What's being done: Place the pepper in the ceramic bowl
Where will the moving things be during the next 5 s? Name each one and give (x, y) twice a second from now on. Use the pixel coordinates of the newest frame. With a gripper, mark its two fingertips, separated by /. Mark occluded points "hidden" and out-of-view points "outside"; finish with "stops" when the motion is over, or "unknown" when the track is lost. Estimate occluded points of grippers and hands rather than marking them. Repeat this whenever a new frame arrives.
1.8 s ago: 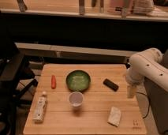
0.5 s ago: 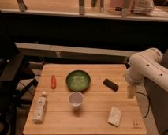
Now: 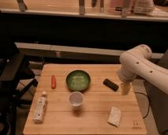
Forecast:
robot's right gripper: (124, 93)/(118, 75) (118, 90)/(110, 72) (108, 87)/(100, 70) (103, 86)/(93, 70) (97, 84)/(86, 69) (88, 85)/(76, 70) (84, 84)/(71, 71) (82, 83)/(68, 71) (79, 82)/(63, 71) (76, 82)/(60, 72) (74, 81)/(58, 73)

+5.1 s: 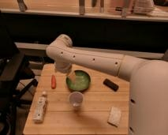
robot's right gripper: (74, 82)/(58, 73) (72, 83)/(56, 74) (70, 84)/(54, 76) (68, 86)/(52, 79) (67, 87)/(51, 81) (66, 88)/(50, 81) (66, 88)/(51, 81) (65, 88)/(51, 81) (65, 87)/(50, 82) (64, 88)/(49, 83) (63, 88)/(49, 83)

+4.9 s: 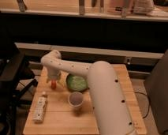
red pepper: (54, 82) (54, 82) (54, 82) (54, 82) (54, 83) (55, 82) (57, 79) (61, 77) (67, 76) (74, 75) (79, 74)
green ceramic bowl: (78, 81) (78, 81) (78, 81) (78, 81) (78, 81) (78, 81) (78, 81) (79, 81) (83, 81) (88, 81) (93, 81)
robot's right gripper: (64, 88)/(49, 83) (64, 87)/(49, 83) (63, 88)/(49, 83) (63, 88)/(49, 84) (61, 88)/(51, 85) (56, 87)/(55, 87) (58, 82)/(57, 82) (63, 81)/(62, 81) (67, 80)/(67, 79) (73, 78)/(72, 77) (79, 78)/(78, 77)

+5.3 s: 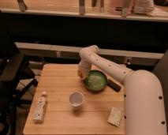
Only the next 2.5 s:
red pepper: (82, 74) (87, 74) (91, 74) (92, 75) stops
robot's right gripper: (82, 77)/(81, 77) (87, 77)/(86, 76) (90, 77)/(90, 76) (92, 78)/(90, 76) (92, 78)/(90, 76) (95, 80)/(89, 74)

